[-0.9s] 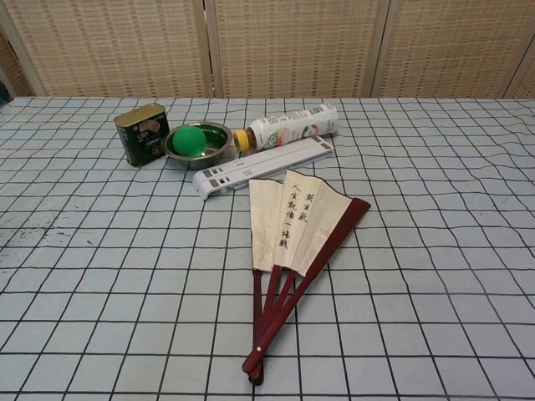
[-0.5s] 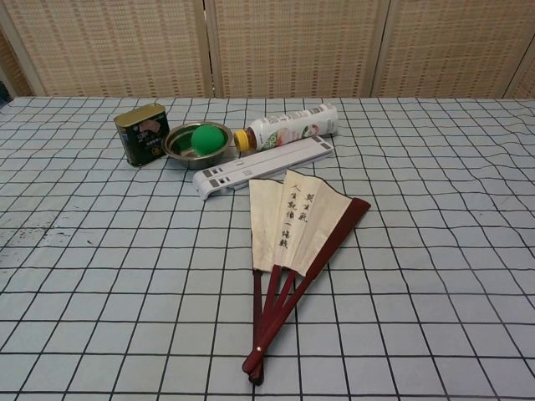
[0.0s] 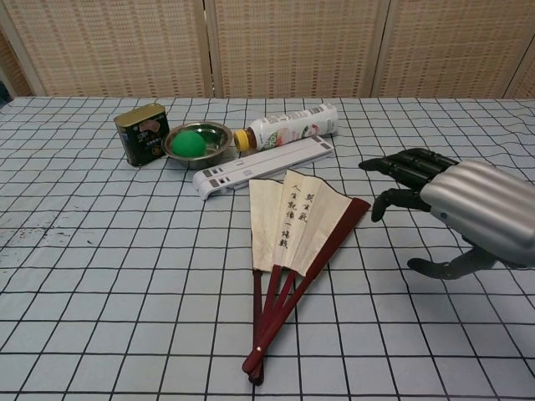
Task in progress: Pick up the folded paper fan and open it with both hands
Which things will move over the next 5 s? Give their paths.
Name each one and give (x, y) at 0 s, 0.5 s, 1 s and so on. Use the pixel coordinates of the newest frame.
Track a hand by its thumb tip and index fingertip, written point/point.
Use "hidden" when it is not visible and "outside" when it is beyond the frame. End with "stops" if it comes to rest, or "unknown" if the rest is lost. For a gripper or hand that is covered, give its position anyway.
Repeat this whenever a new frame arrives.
paper folding fan with red ribs: (294, 244) (294, 244) (293, 244) (277, 228) (194, 186) (130, 155) (105, 142) (114, 138) (150, 123) (186, 121) (211, 134)
green ball: (188, 145) (189, 142) (188, 144) (201, 145) (197, 145) (197, 142) hidden hidden hidden (197, 145) (199, 145)
left robot hand: outside outside outside outside (38, 235)/(23, 185) (69, 206)/(65, 157) (111, 200)/(115, 159) (111, 181)/(110, 159) (87, 158)/(79, 147) (58, 156)/(59, 146) (57, 171)/(56, 156)
right robot hand: (409, 263)/(375, 220) (343, 272)/(321, 241) (313, 267)/(307, 253) (301, 238)/(299, 224) (249, 180)/(253, 162) (194, 149)/(202, 131) (165, 143)/(173, 126) (169, 134)/(178, 116) (203, 112)/(212, 94) (267, 102)/(276, 85) (320, 120)/(327, 103)

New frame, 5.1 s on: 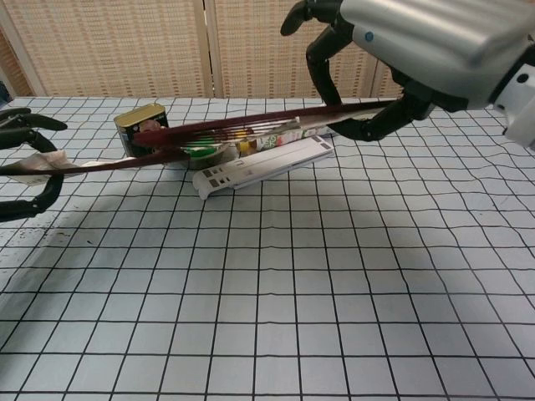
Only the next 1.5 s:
paper folding fan with red ribs: (216, 137) (267, 204) (333, 219) (355, 252)
left robot hand: (59, 175)/(57, 159) (62, 237)/(91, 209) (47, 247)/(67, 177) (0, 224)/(11, 153)
right robot hand: (329, 124)/(337, 108) (392, 211)/(394, 194) (470, 262)/(473, 249) (512, 307)/(495, 266)

